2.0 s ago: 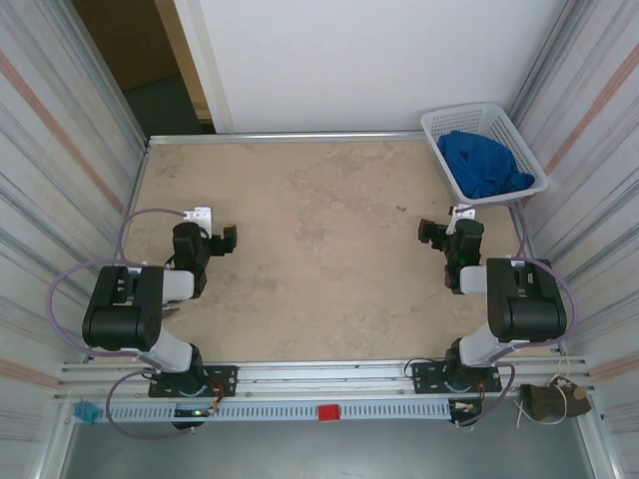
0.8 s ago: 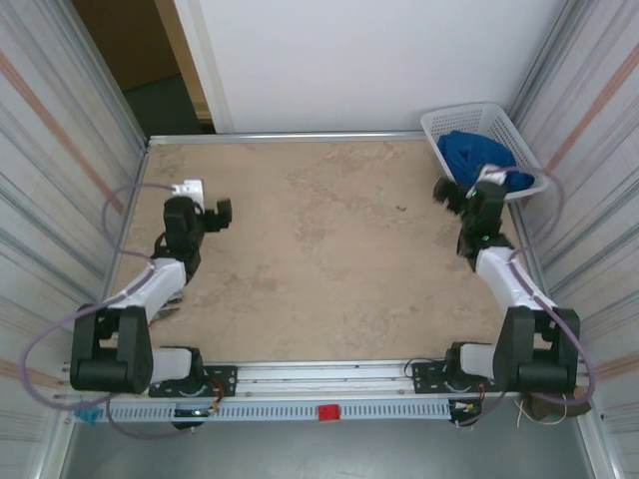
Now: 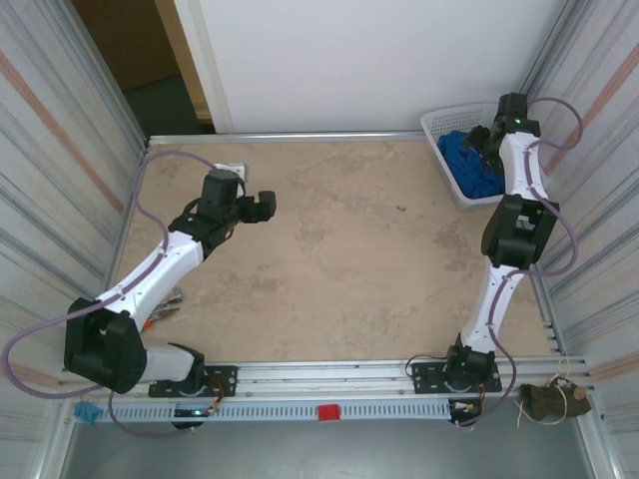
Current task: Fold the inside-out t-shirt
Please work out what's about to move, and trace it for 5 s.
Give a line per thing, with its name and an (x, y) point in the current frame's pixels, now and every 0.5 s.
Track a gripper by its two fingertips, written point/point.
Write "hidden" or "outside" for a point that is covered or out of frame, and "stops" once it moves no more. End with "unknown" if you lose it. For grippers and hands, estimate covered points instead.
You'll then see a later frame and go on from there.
blue t-shirt: (481, 166) (480, 166) (479, 138) (417, 163) (346, 196) (295, 221) (301, 223) (307, 227) (310, 230) stops
robot's left gripper: (233, 198)/(268, 198) (238, 202)/(272, 201) (244, 202)/(278, 201) (249, 198)/(283, 196) (225, 212)/(260, 207) (218, 225)/(241, 216) (243, 226)/(243, 226) (268, 221)/(268, 221) (246, 223)/(265, 212) (222, 218)/(241, 207) (237, 220)/(244, 216)
robot's right gripper: (468, 148)/(492, 167) (462, 167)/(473, 175) (485, 93)/(485, 93) (397, 47)/(397, 47) (369, 194)/(389, 203) (326, 218)/(353, 221) (335, 216)/(367, 219) (334, 217)/(360, 221) (306, 248)/(329, 247) (253, 265)/(280, 260) (264, 266)/(271, 265)

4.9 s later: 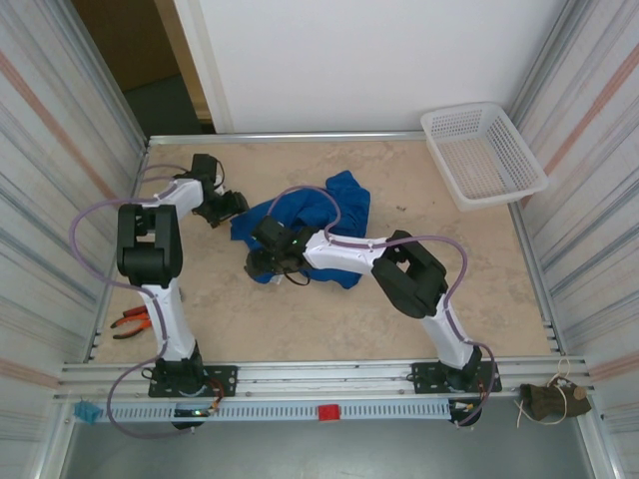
blue t-shirt: (312, 229) (319, 231) (324, 229) (329, 227) (324, 234) (326, 237) (328, 237) (326, 228) (343, 233) stops
robot's left gripper: (228, 220)/(245, 211) (239, 188)/(239, 188) (218, 53)/(218, 53) (245, 102)/(245, 102) (252, 224)/(267, 215) (242, 256)/(262, 246) (259, 239)/(259, 239) (266, 167)/(267, 167) (284, 199)/(298, 191) (282, 231)/(297, 225) (291, 225)/(299, 222)
robot's right gripper: (255, 267)/(278, 264) (304, 220)/(304, 220) (389, 81)/(390, 82) (382, 157)/(383, 158) (386, 249)/(405, 253) (346, 269)/(370, 266) (346, 280)/(346, 280) (358, 227)/(358, 227) (404, 230)/(404, 230) (404, 232)/(404, 232) (404, 236)/(404, 236)

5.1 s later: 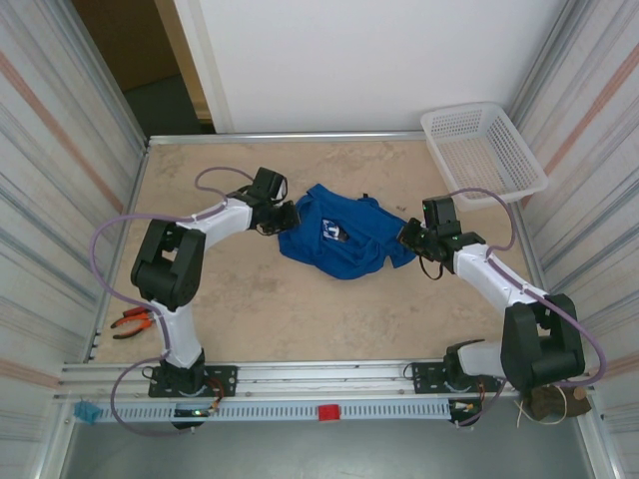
blue t-shirt: (343, 233) (335, 232) (333, 233) (333, 234) (324, 171) (311, 180) (313, 201) (317, 219) (321, 234) stops
robot's left gripper: (294, 224)/(297, 223) (280, 209)/(280, 209) (268, 222)/(268, 222) (268, 222)/(268, 222) (237, 133)/(238, 133) (205, 117)/(205, 117) (243, 185)/(243, 185) (242, 189)/(245, 188) (247, 258)/(264, 254) (266, 274)/(281, 276) (272, 266)/(277, 266)
robot's right gripper: (403, 235)/(404, 236) (383, 241)/(402, 246) (385, 252)/(402, 254) (393, 240)/(393, 240) (438, 133)/(438, 133) (478, 103)/(478, 103) (417, 164)/(417, 164) (422, 170)/(422, 170) (401, 260)/(401, 260) (402, 255)/(402, 255) (402, 252)/(402, 252)

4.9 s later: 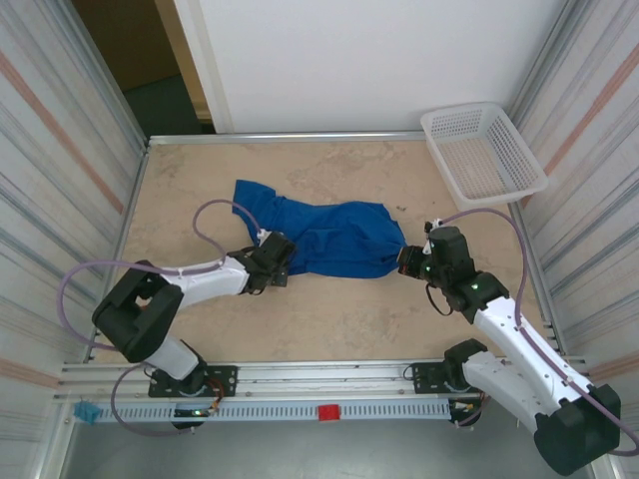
blue t-shirt: (321, 234) (321, 232) (314, 171) (309, 218) (309, 252) (309, 256) (309, 256) (309, 256) (309, 256) (310, 237) (312, 157)
robot's left gripper: (267, 268)/(280, 270) (269, 245)/(269, 245) (215, 109)/(215, 109) (229, 139)/(229, 139) (235, 246)/(250, 241) (281, 260)/(299, 264) (268, 263)/(286, 267) (260, 274)/(278, 275) (268, 268)/(277, 268) (267, 241)/(267, 241) (226, 107)/(226, 107)
robot's right gripper: (402, 253)/(402, 253) (406, 236)/(406, 236) (470, 105)/(470, 105) (436, 114)/(436, 114) (407, 220)/(407, 220) (407, 228)/(407, 228) (407, 229)/(407, 229) (406, 228)/(406, 228) (407, 226)/(407, 226) (422, 204)/(422, 204) (426, 95)/(426, 95)

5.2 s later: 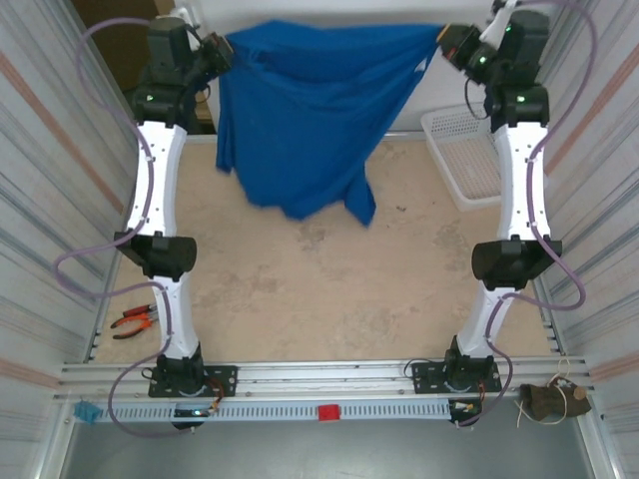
blue t-shirt: (313, 111) (315, 157) (316, 203) (316, 203) (316, 203) (315, 195) (314, 187) (317, 179) (327, 111) (320, 117) (329, 189)
robot's left gripper: (222, 45)/(222, 45) (232, 140)/(232, 140) (241, 251)/(260, 244) (232, 256)/(253, 249) (251, 251)/(251, 251) (235, 245)/(235, 244) (244, 216)/(244, 216) (245, 195)/(245, 195) (220, 80)/(220, 80) (127, 7)/(127, 7) (209, 60)/(209, 60)
robot's right gripper: (444, 32)/(444, 32) (419, 150)/(419, 150) (400, 272)/(400, 272) (400, 268)/(400, 268) (402, 264)/(402, 264) (403, 238)/(403, 238) (394, 216)/(394, 216) (394, 192)/(394, 192) (430, 61)/(430, 61) (512, 41)/(512, 41) (448, 50)/(448, 50)

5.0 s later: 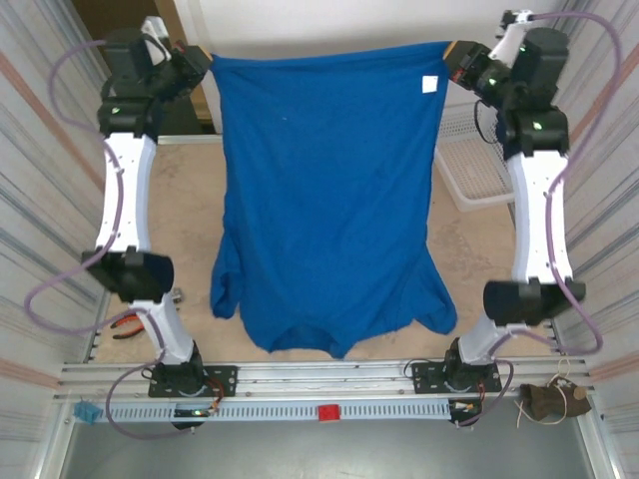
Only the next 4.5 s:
blue t-shirt: (329, 196) (340, 94) (330, 147) (330, 211) (331, 221) (333, 227) stops
robot's left gripper: (206, 56)/(206, 56) (206, 32)/(206, 32) (225, 159)/(225, 158) (236, 282)/(236, 282) (224, 307)/(233, 298) (251, 289)/(273, 290) (329, 284)/(344, 299) (338, 288)/(349, 300) (333, 294)/(347, 309) (341, 303)/(341, 303)
robot's right gripper: (453, 48)/(453, 48) (468, 15)/(468, 15) (429, 184)/(429, 184) (414, 277)/(414, 277) (427, 292)/(427, 292) stops

